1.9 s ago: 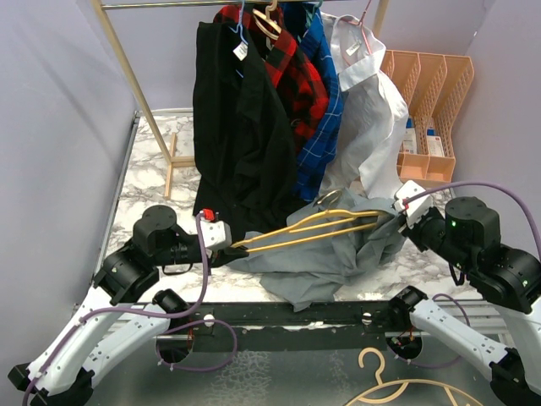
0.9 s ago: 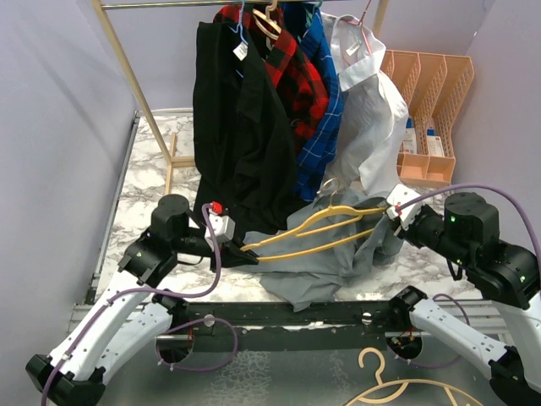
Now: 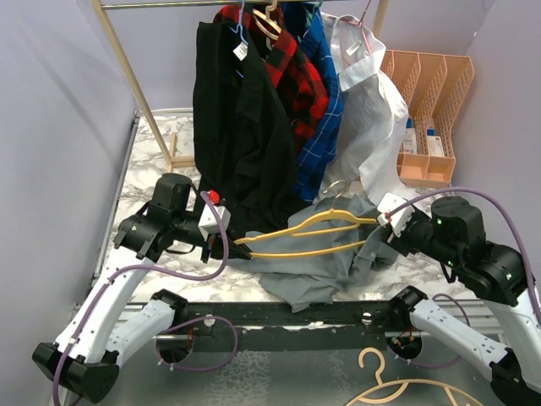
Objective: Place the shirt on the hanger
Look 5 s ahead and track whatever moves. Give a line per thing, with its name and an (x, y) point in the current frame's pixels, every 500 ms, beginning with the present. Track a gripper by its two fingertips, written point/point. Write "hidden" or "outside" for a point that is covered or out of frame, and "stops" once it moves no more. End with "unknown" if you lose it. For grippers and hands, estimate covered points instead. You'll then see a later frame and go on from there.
yellow hanger: (319, 229) (320, 224) (315, 228) (313, 224) (314, 221) (323, 198) (338, 179) (352, 205) (338, 227) (325, 223) (305, 211)
grey shirt: (321, 249) (321, 250) (320, 252) (321, 252) (319, 254) (318, 255) (319, 255) (316, 259) (308, 262) (302, 258) (292, 257)
robot's left gripper: (253, 255)/(253, 256) (257, 252)/(257, 253) (255, 258)/(254, 259) (255, 254)/(255, 254) (254, 254)/(254, 254) (257, 200)/(254, 243) (198, 123)/(232, 156) (240, 156)/(258, 181) (274, 187)/(265, 210) (280, 205)/(271, 222) (284, 175)/(283, 200)
robot's right gripper: (383, 230)/(393, 215) (380, 217)/(386, 207) (362, 214)/(366, 207) (346, 210)/(352, 194) (351, 208)/(352, 204) (362, 216)/(365, 212) (376, 207)/(379, 204) (397, 216)/(400, 212) (358, 228)/(360, 223) (350, 213)/(352, 207) (327, 207)/(329, 202)

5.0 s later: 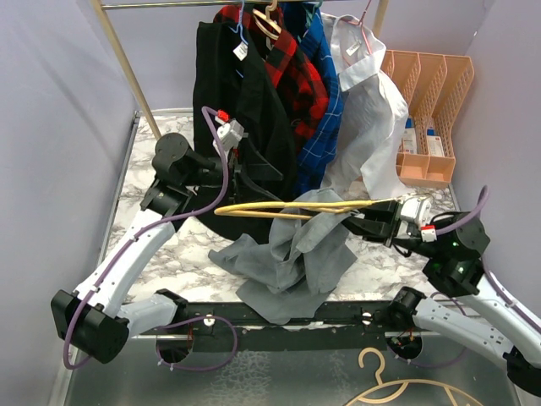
yellow hanger: (303, 210) (290, 196) (285, 191) (283, 190) (292, 194) (307, 228) (307, 273) (290, 271) (283, 267) stops
grey shirt: (291, 257) (286, 255) (282, 254) (280, 252) (278, 250) (277, 249) (275, 248) stops
robot's left gripper: (284, 175)/(283, 200) (286, 186)/(282, 212) (286, 191)/(283, 208) (285, 194)/(285, 194) (273, 175)/(273, 176) (265, 178)/(265, 178) (259, 172)/(260, 172) (258, 174)/(258, 175) (248, 175)/(248, 176) (242, 166)/(242, 167) (241, 165)/(242, 165)
robot's right gripper: (325, 206)/(327, 201) (314, 194)/(316, 189) (306, 193)/(308, 188) (300, 195)/(301, 190) (305, 192)/(307, 187) (302, 197)/(304, 192) (298, 208)/(302, 193) (307, 207)/(322, 171) (318, 214)/(334, 177) (312, 273)/(308, 237) (257, 266)/(256, 229)

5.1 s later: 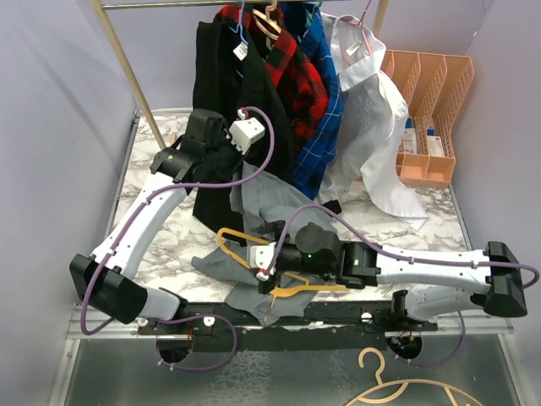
robot's left gripper: (241, 165)/(241, 165) (234, 164)/(234, 164) (233, 169)/(234, 169) (232, 171)/(232, 171) (236, 171)/(236, 171) (236, 172)/(237, 173) (225, 154)/(246, 177) (210, 153)/(226, 191) (243, 245)/(235, 278) (258, 255)/(246, 284) (253, 264)/(248, 276)
robot's right gripper: (250, 265)/(251, 227) (243, 216)/(259, 194) (289, 172)/(305, 162) (277, 186)/(293, 169) (271, 209)/(285, 183) (292, 247)/(300, 221) (295, 264)/(299, 237) (298, 260)/(302, 232) (326, 176)/(358, 163) (355, 168)/(388, 164) (365, 174)/(397, 172)

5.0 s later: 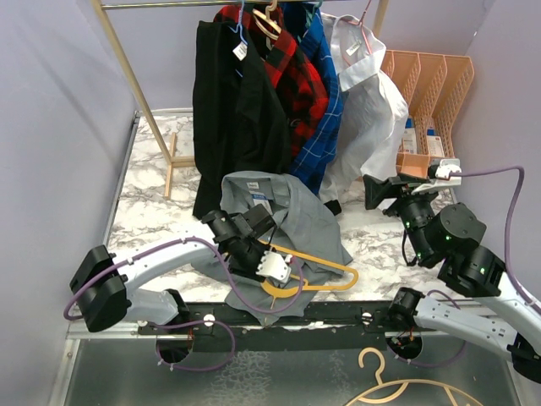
yellow hanger: (283, 267) (283, 267) (283, 267) (286, 261) (288, 245) (278, 238) (277, 237) (279, 236) (281, 236) (276, 234) (274, 233)
robot's left gripper: (253, 264)/(248, 276) (251, 264)/(248, 272) (249, 261)/(244, 273) (248, 265)/(248, 266) (252, 248)/(252, 249) (240, 256)/(239, 256) (240, 262)/(240, 262) (241, 257)/(241, 257) (240, 252)/(240, 252) (239, 223)/(239, 241) (239, 227)/(239, 228)
robot's right gripper: (365, 174)/(397, 172) (364, 180)/(395, 178) (360, 182)/(390, 179) (356, 185)/(387, 182) (353, 187)/(383, 183) (329, 217)/(345, 194) (327, 229)/(329, 199) (332, 256)/(326, 220) (322, 233)/(322, 232) (312, 237)/(313, 235) (309, 239)/(310, 237)

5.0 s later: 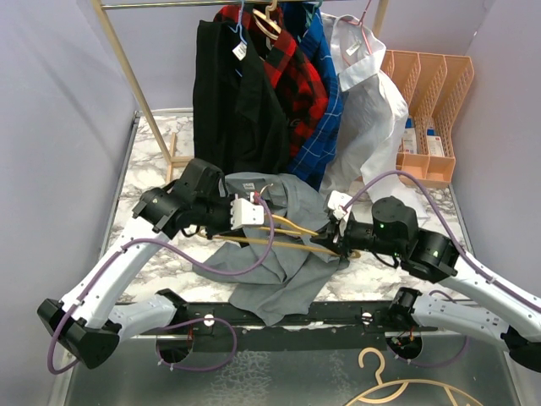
yellow hanger: (274, 233) (233, 196) (215, 197) (219, 197) (218, 201) (217, 203) (217, 207) (215, 207) (214, 200) (218, 199) (220, 197)
robot's left gripper: (239, 227)/(239, 228) (216, 204)/(216, 205) (179, 210)/(179, 211) (187, 207)/(187, 208) (185, 211)/(185, 212) (185, 212)/(185, 213) (184, 215)/(185, 216) (182, 218)/(182, 219) (190, 210)/(190, 211) stops
robot's right gripper: (309, 238)/(310, 237) (307, 233)/(323, 202) (324, 227)/(345, 200) (288, 225)/(310, 201) (296, 205)/(319, 189) (304, 202)/(307, 201) (340, 197)/(341, 197) (357, 204)/(358, 204) (320, 178)/(347, 165) (292, 201)/(314, 188) (292, 199)/(308, 194)

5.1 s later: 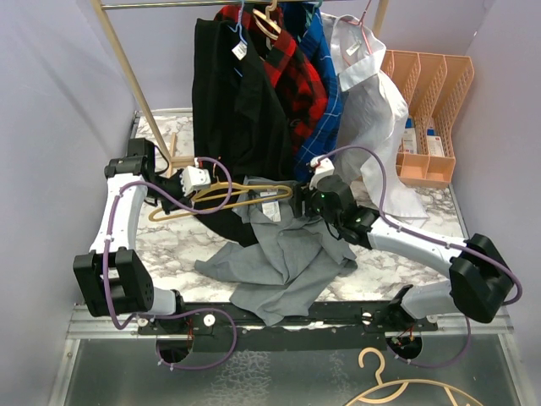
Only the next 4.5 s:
yellow hanger: (220, 197) (222, 197) (224, 198) (232, 199) (235, 197) (240, 198) (244, 204) (243, 207) (253, 201) (262, 204)
robot's left gripper: (192, 204)/(192, 205) (194, 204)/(194, 205) (197, 210)/(197, 211) (204, 207)/(204, 208) (202, 201)/(202, 201) (214, 211)/(214, 211) (216, 215)/(216, 216) (215, 216)/(215, 217) (227, 207)/(227, 208) (235, 215)/(235, 216)
robot's right gripper: (290, 200)/(307, 194) (290, 194)/(301, 191) (297, 185)/(299, 184) (303, 180)/(304, 180) (307, 187)/(308, 187) (295, 188)/(295, 187) (295, 184)/(295, 183) (298, 182)/(299, 182) (285, 202)/(286, 202) (285, 189)/(285, 189)

